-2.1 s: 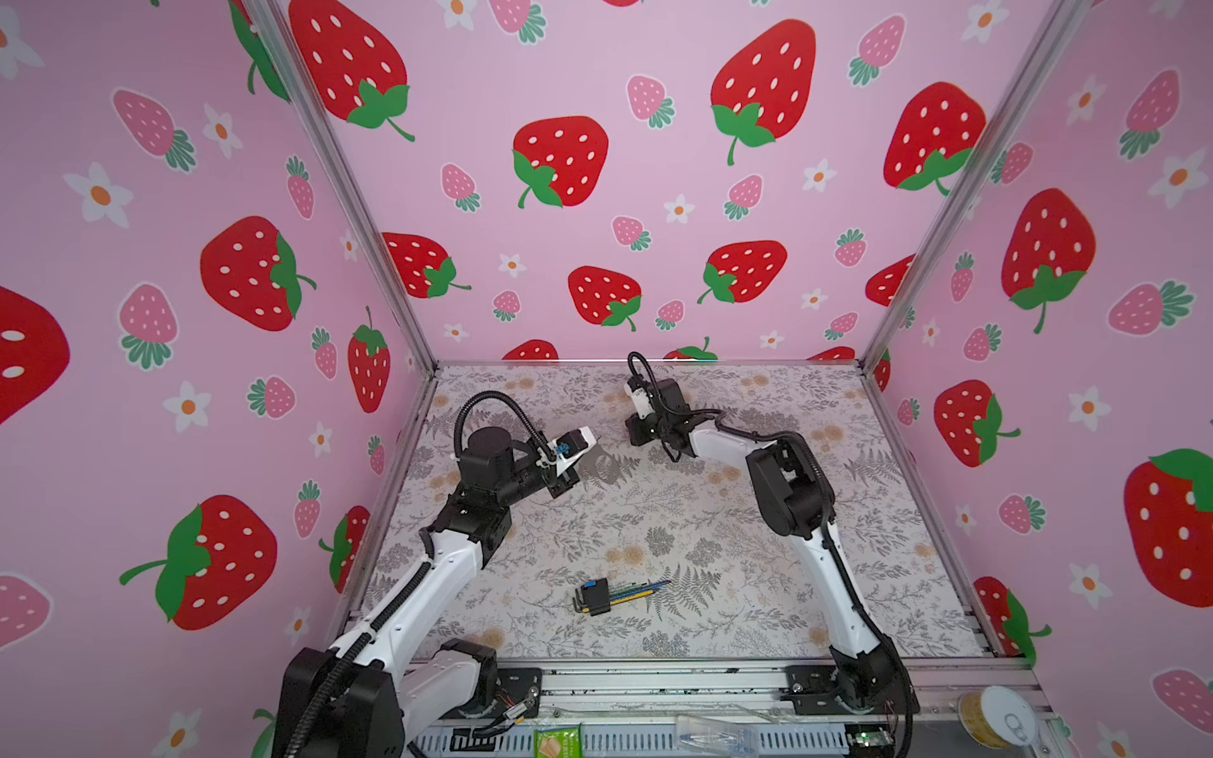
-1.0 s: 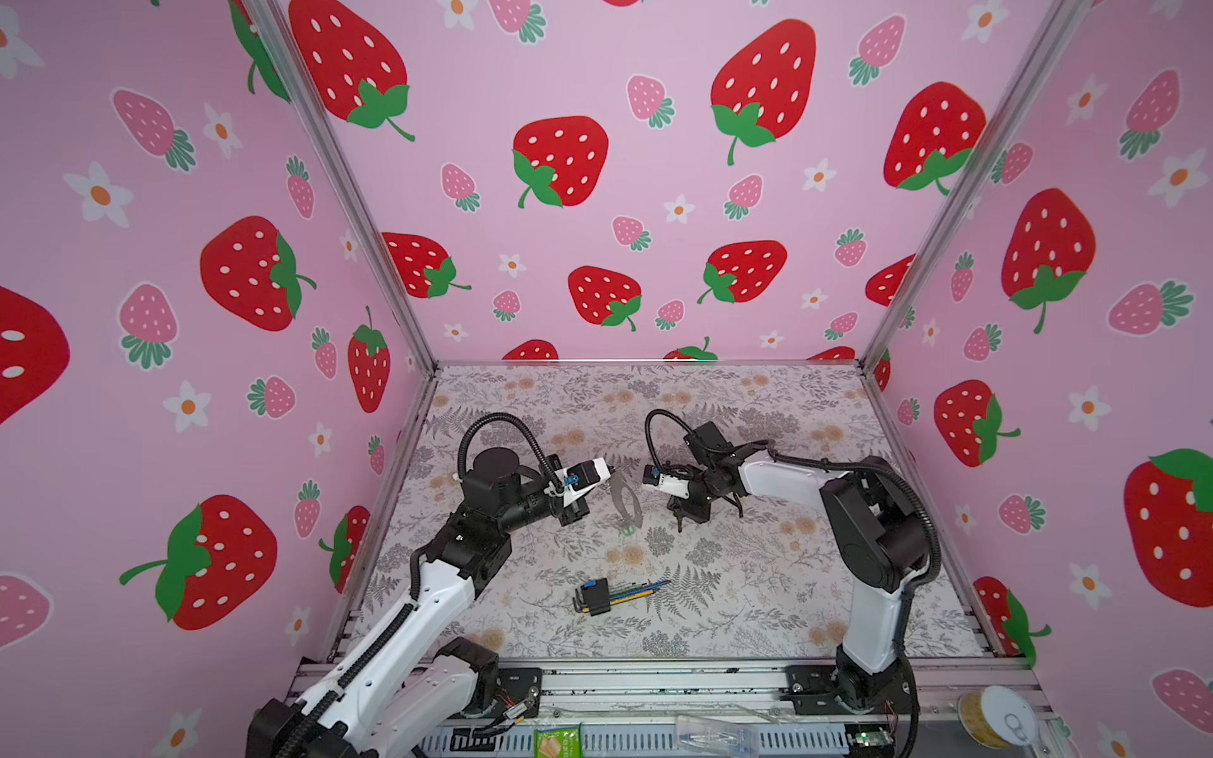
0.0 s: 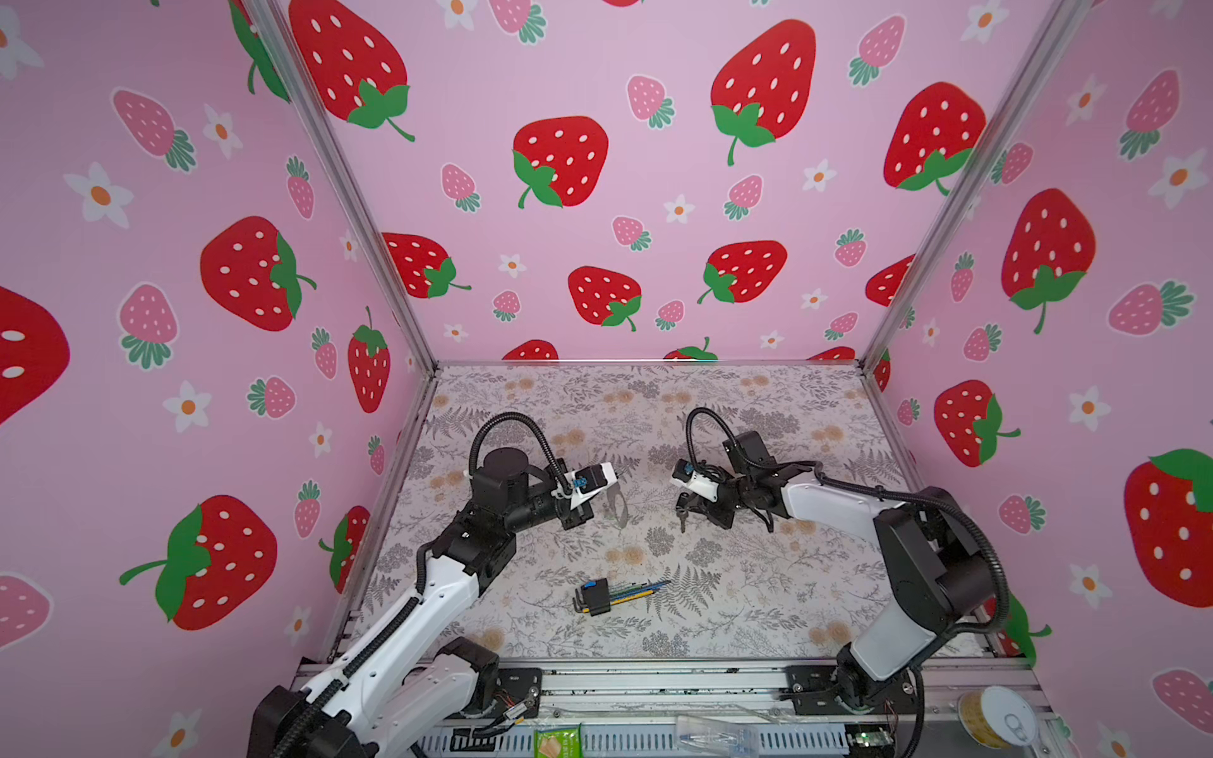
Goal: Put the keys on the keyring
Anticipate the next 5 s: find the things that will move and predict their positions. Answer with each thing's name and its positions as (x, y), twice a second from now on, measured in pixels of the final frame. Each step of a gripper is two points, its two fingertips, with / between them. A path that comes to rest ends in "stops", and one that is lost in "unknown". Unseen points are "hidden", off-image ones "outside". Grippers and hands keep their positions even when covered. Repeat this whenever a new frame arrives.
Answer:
large flat metal keyring: (618, 506) (621, 506) (625, 506) (622, 503) (622, 505) (628, 515) (643, 522) (661, 529) (675, 532) stops
robot's left gripper: (616, 476)/(616, 476) (617, 478)/(617, 478) (617, 478)/(617, 478) (617, 479)/(617, 479) (617, 479)/(617, 479) (619, 487)/(619, 487) (651, 503)/(651, 503) (668, 502)/(668, 502) (674, 510)/(674, 510) stops
robot's right gripper: (687, 509)/(689, 502) (681, 506)/(682, 500) (678, 509)/(679, 504) (678, 511)/(679, 507) (679, 512)/(679, 511) (689, 493)/(689, 493) (707, 492)/(707, 492) (707, 497)/(707, 497) (698, 504)/(698, 504) stops

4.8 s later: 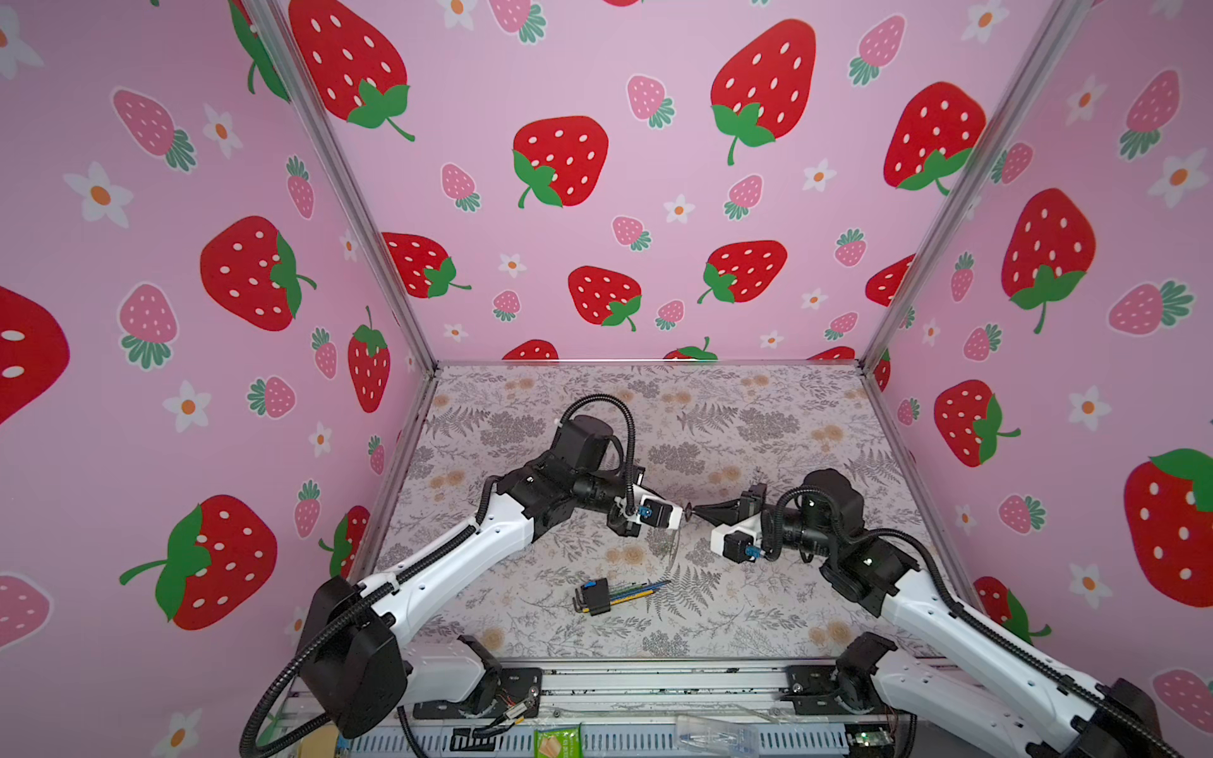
large flat metal keyring: (677, 538) (677, 538) (678, 535) (681, 537) (676, 539) (669, 539) (673, 529) (683, 515) stops
small dark key: (690, 515) (688, 517) (686, 517) (686, 516) (685, 515) (683, 517) (684, 506) (688, 489) stops
robot's left gripper: (680, 511)/(680, 511) (680, 514)/(680, 514) (681, 513)/(681, 513) (678, 511)/(678, 511) (677, 511)/(677, 511) (676, 515)/(676, 515) (679, 499)/(679, 499) (684, 482)/(684, 482) stops
robot's right gripper: (694, 510)/(694, 510) (693, 511)/(693, 511) (691, 515)/(691, 515) (693, 513)/(693, 513) (693, 512)/(693, 512) (689, 516)/(689, 516) (693, 514)/(693, 503) (716, 487)/(722, 474) (712, 476)/(715, 466) stops

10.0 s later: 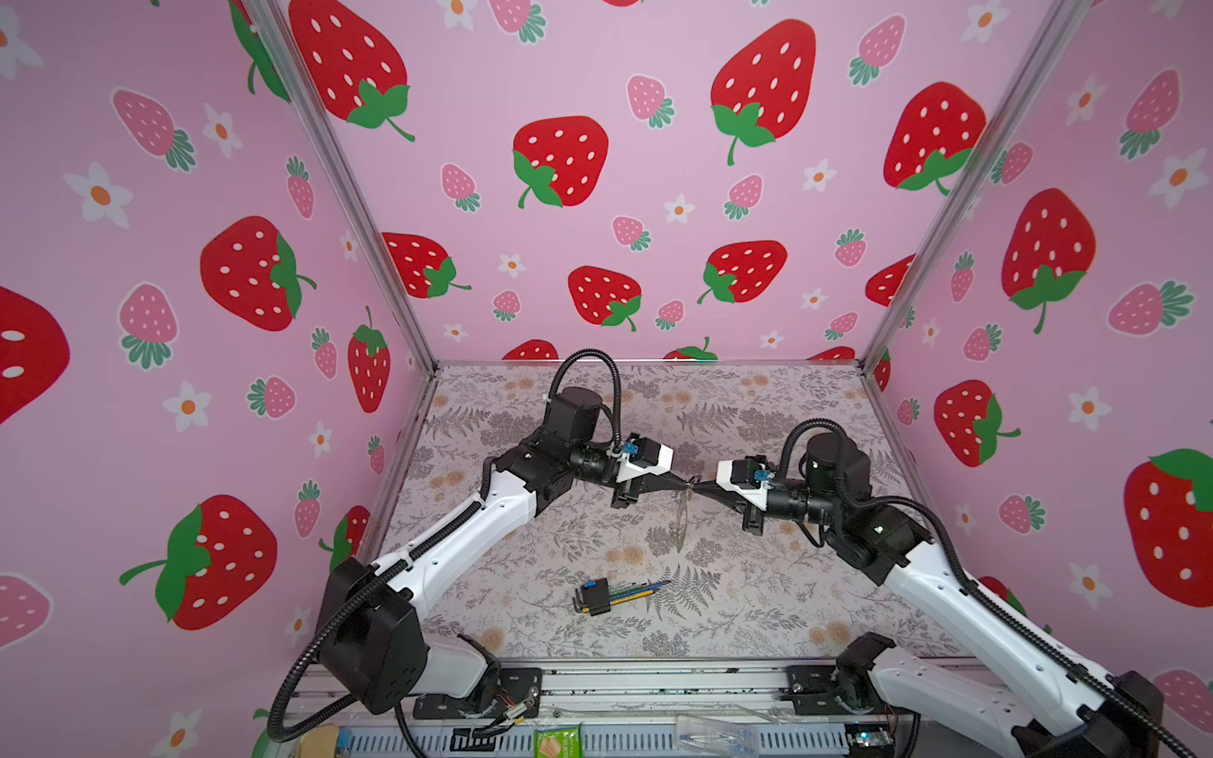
large flat metal keyring: (680, 517) (679, 517) (684, 514) (688, 513) (689, 516) (688, 515) (686, 515) (687, 517) (688, 507) (689, 498) (690, 493)
small dark key: (690, 485) (688, 484) (686, 486) (687, 487) (688, 487) (687, 487) (687, 487) (693, 489) (697, 478) (699, 467) (701, 462)
key with green tag: hidden hidden hidden hidden hidden hidden hidden (686, 542) hidden hidden (675, 515)
robot's left gripper: (687, 486)/(687, 486) (685, 486)/(685, 486) (667, 474)/(666, 488) (674, 475)/(673, 489) (682, 478)/(683, 493) (685, 482)/(686, 491) (684, 483)/(684, 484) (685, 483)/(685, 483) (688, 475)/(688, 475) (693, 461)/(693, 461) (694, 459)/(694, 459)
robot's right gripper: (694, 489)/(694, 488) (692, 487)/(692, 487) (693, 483)/(693, 483) (696, 485)/(696, 485) (695, 484)/(695, 484) (694, 483)/(694, 483) (694, 485)/(694, 483) (708, 486)/(710, 475) (707, 485)/(711, 468) (702, 476)/(706, 462) (707, 463)/(707, 461)

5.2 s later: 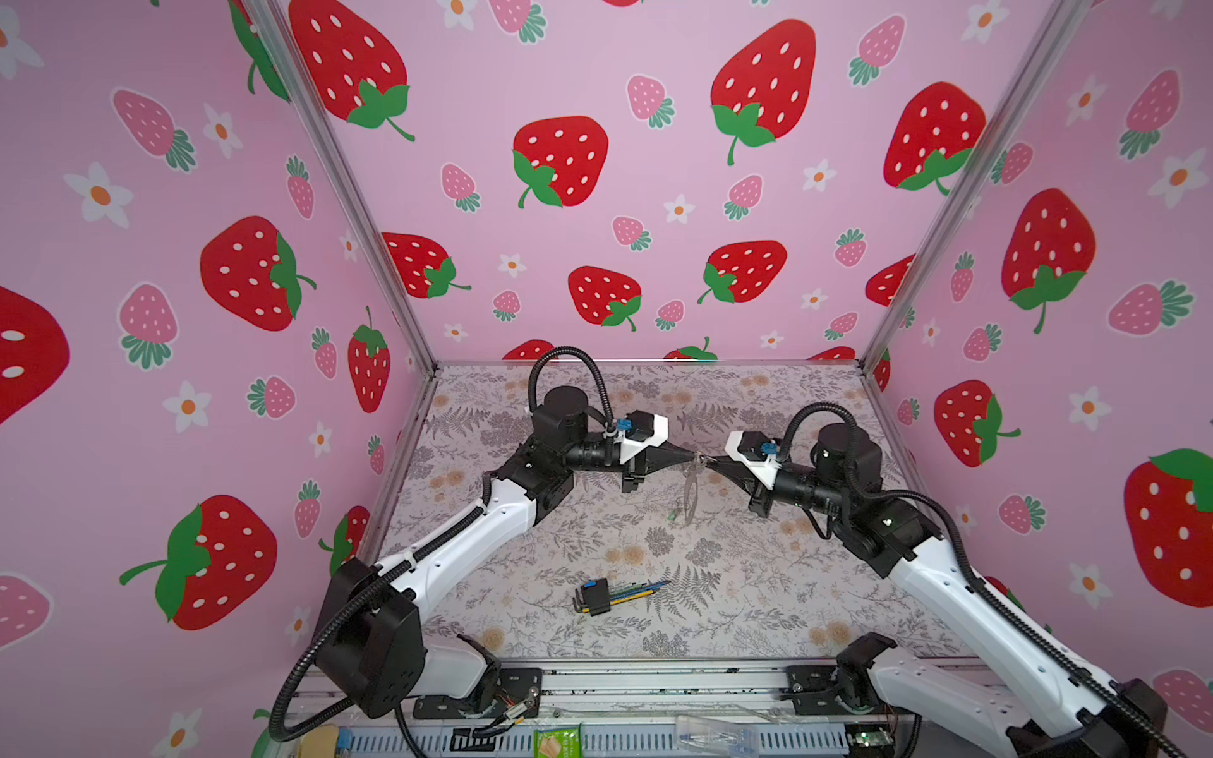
robot's left gripper: (693, 457)/(693, 457) (695, 448)/(695, 448) (697, 444)/(697, 444) (693, 466)/(693, 466) (691, 472)/(691, 472) (690, 473)/(690, 473) (686, 460)/(686, 474) (685, 465)/(685, 481) (690, 464)/(689, 476) stops

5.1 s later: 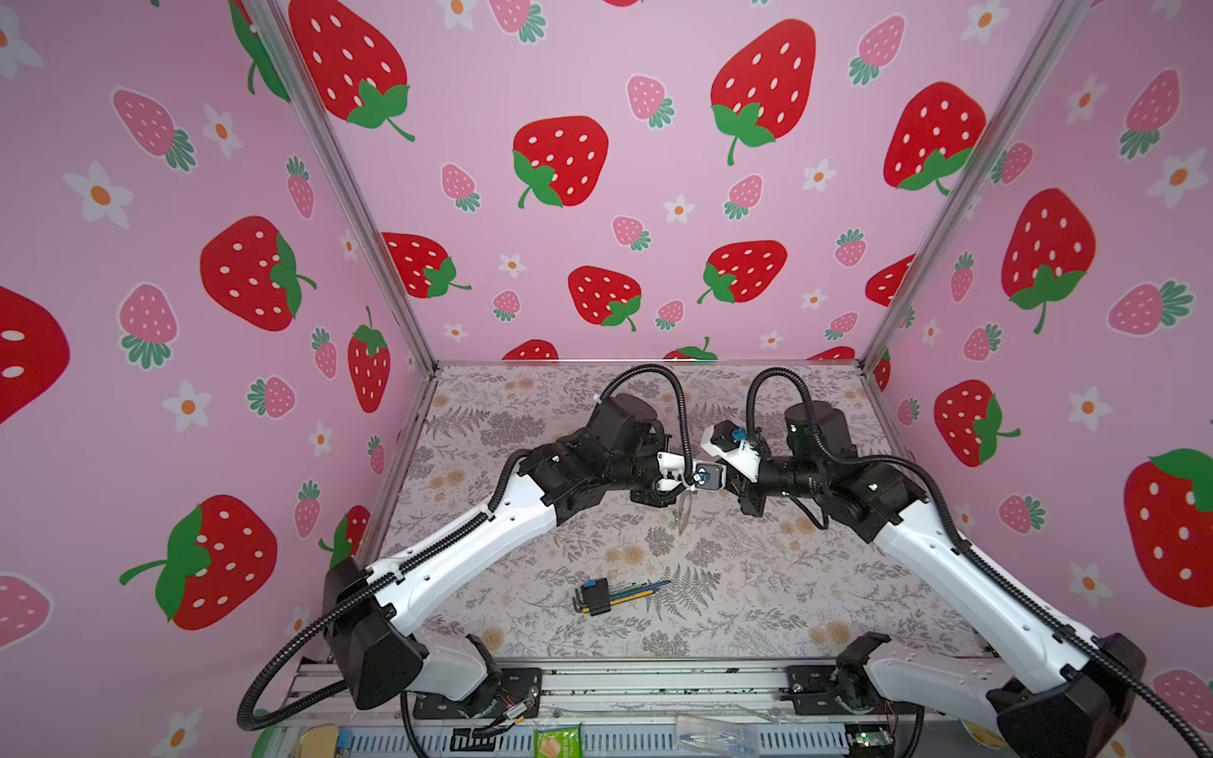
large flat metal keyring: (684, 508) (692, 493) (696, 485) (690, 483) (691, 473) (696, 464) (699, 462) (698, 467) (699, 478) (682, 470) (621, 444)
small dark key: hidden hidden (707, 457) (707, 453) (707, 445) (709, 435) (710, 431) (707, 437) (705, 449) (689, 436) (633, 413)
key with green tag: hidden hidden hidden hidden (692, 510) hidden hidden (686, 500) hidden (661, 489) (595, 468)
robot's left gripper: (694, 469)/(694, 470) (695, 465)/(695, 465) (698, 454)/(698, 454) (701, 451)/(701, 451) (700, 439)/(700, 439) (706, 428)/(706, 428) (710, 421)/(710, 421) (707, 427)/(707, 427) (702, 445)/(702, 445) (674, 431)/(679, 444) (556, 408)/(575, 421)
robot's right gripper: (700, 474)/(700, 474) (707, 479)/(713, 464) (706, 471)/(714, 454) (708, 457)/(710, 453) (707, 450)/(708, 449) (710, 439)/(711, 437) (708, 438)/(709, 437) (723, 439)/(724, 438) (721, 441)/(722, 439) (700, 436)/(701, 434) (634, 408)/(634, 407)

